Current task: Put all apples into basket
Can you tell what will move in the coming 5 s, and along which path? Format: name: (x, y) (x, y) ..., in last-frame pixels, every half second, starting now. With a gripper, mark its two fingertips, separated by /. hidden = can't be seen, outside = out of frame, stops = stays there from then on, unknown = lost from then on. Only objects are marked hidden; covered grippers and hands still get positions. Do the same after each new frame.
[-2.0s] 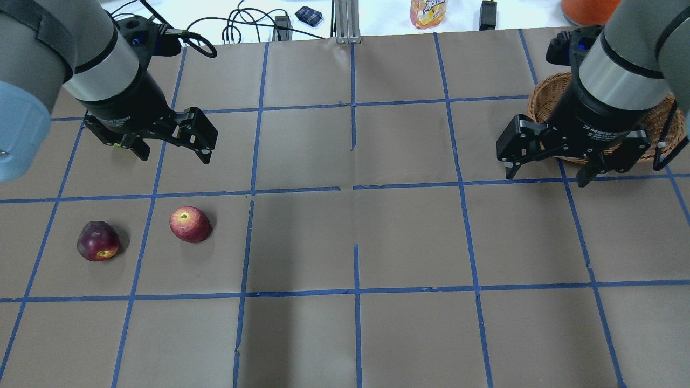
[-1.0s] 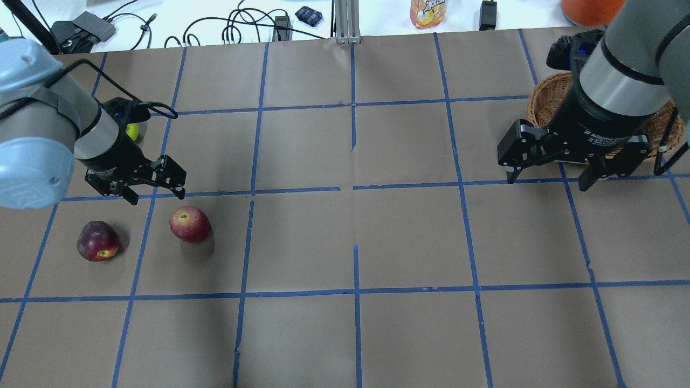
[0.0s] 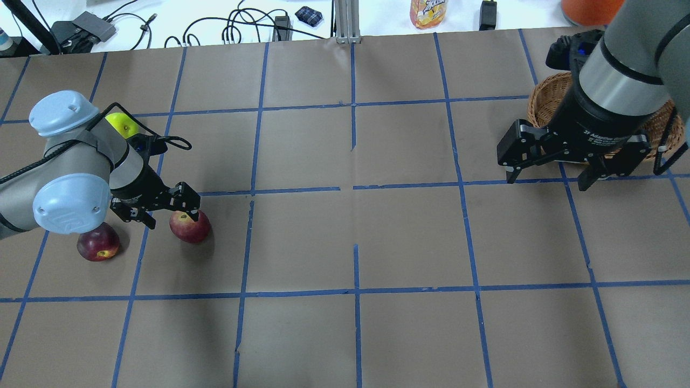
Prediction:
red apple: (190, 224) (190, 224) (195, 223) (250, 214) (306, 204) (336, 200) (350, 200) stops
robot's left gripper: (156, 225)/(196, 218) (164, 229)/(202, 222) (170, 228)/(202, 222) (210, 211)/(239, 204) (293, 201)/(324, 195) (329, 211)/(360, 203) (313, 191)/(352, 179) (199, 181)/(241, 172) (91, 231)/(133, 213) (74, 240)/(114, 221) (77, 240)/(116, 224)
robot's right gripper: (511, 178)/(576, 185) (510, 177)/(575, 185) (509, 173)/(574, 180) (509, 173)/(574, 180) (508, 177)/(572, 183) (507, 176)/(571, 183) (496, 176)/(554, 183) (466, 164)/(516, 181) (392, 165)/(430, 188) (349, 179)/(385, 199) (339, 183)/(373, 201)

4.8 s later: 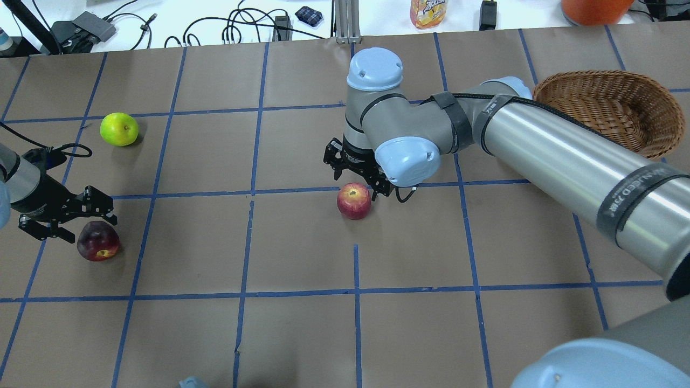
red apple: (354, 200) (354, 200) (355, 198) (380, 179) (466, 129) (553, 89) (597, 86) (602, 95) (608, 96) (614, 98) (619, 99)
dark purple-red apple: (98, 240) (98, 240) (98, 240) (98, 241) (97, 242) (93, 239) (139, 216) (215, 198) (273, 197) (330, 197) (361, 197)
robot's left gripper: (76, 239)/(115, 222) (79, 241)/(117, 227) (79, 248)/(118, 236) (77, 248)/(116, 238) (73, 250)/(112, 242) (76, 246)/(111, 241) (101, 225)/(135, 219) (232, 197)/(267, 187) (319, 210)/(353, 197) (336, 209)/(370, 196) (288, 174)/(328, 163)
robot's right gripper: (340, 179)/(374, 198) (340, 188)/(373, 206) (343, 190)/(374, 207) (354, 171)/(381, 187) (433, 113)/(464, 126) (544, 79)/(581, 85) (587, 76)/(623, 79) (580, 94)/(612, 97) (590, 110)/(623, 113) (596, 111)/(634, 113) (597, 94)/(642, 97)

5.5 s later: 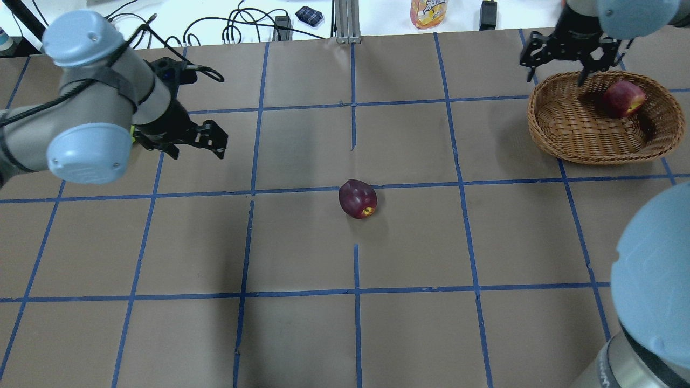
dark purple-red apple: (358, 198) (357, 199) (356, 200) (355, 200) (356, 201) (356, 201) (363, 191) (404, 169) (483, 145) (562, 121) (608, 115)
green apple: (119, 129) (119, 129) (119, 129) (119, 129) (119, 129) (119, 129) (117, 127) (151, 128) (232, 134) (312, 141) (359, 149)
robot's left gripper: (181, 156)/(222, 155) (89, 142)/(124, 151) (81, 126)/(111, 131) (74, 112)/(105, 113) (81, 113)/(110, 113) (93, 125)/(121, 124) (100, 130)/(126, 128) (116, 117)/(139, 113) (208, 104)/(235, 95) (318, 124)/(346, 113) (346, 155)/(375, 148)
robot's right gripper: (532, 80)/(578, 84) (406, 99)/(446, 112) (347, 143)/(386, 149) (336, 175)/(375, 175) (335, 190)/(373, 188) (334, 206)/(372, 202) (342, 204)/(378, 198) (378, 158)/(414, 153) (513, 103)/(552, 103) (573, 101)/(614, 102) (593, 114)/(632, 117)

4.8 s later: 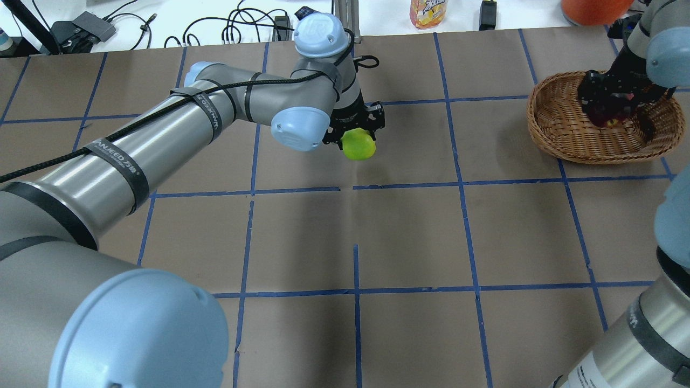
dark purple-red apple: (607, 108) (610, 125) (612, 136) (612, 136) hidden hidden hidden (612, 136) stops
green apple: (358, 144) (359, 155) (360, 162) (360, 162) (360, 162) (360, 162) (360, 162) (365, 158) (392, 138) (419, 118) (459, 109)
robot's left gripper: (342, 145)/(370, 137) (342, 153)/(377, 144) (309, 129)/(350, 119) (240, 121)/(285, 116) (186, 136)/(235, 138) (171, 120)/(224, 122) (166, 103)/(221, 109) (142, 97)/(198, 102) (139, 102)/(195, 106) (145, 108)/(200, 112) (144, 109)/(199, 113)
robot's right gripper: (586, 109)/(626, 111) (599, 120)/(641, 122) (579, 101)/(624, 106) (467, 94)/(508, 107) (383, 114)/(418, 132) (341, 140)/(374, 157) (339, 145)/(374, 158) (338, 155)/(375, 160) (338, 166)/(374, 170) (359, 141)/(389, 144) (477, 94)/(511, 97)

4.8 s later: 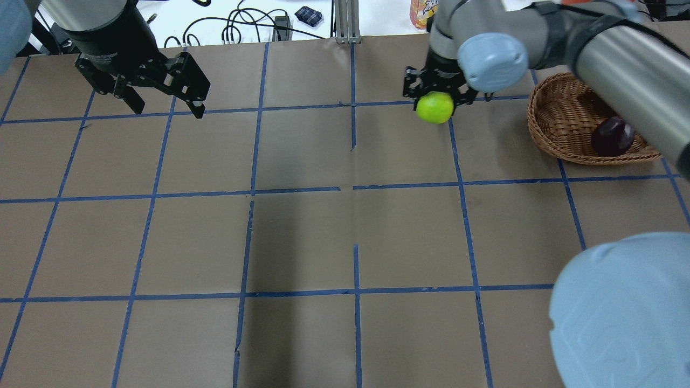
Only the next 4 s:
dark purple-red apple: (612, 136) (612, 136) (612, 136) (618, 134) (626, 132) stops
green apple: (434, 107) (491, 112) (547, 116) (572, 126) (571, 134) stops
robot's right gripper: (416, 110)/(449, 114) (537, 92)/(573, 93) (563, 109)/(597, 110) (565, 105)/(610, 106) (565, 86)/(616, 88) (501, 100)/(558, 108) (494, 130)/(556, 136) (504, 144)/(568, 149) (504, 154)/(567, 161)

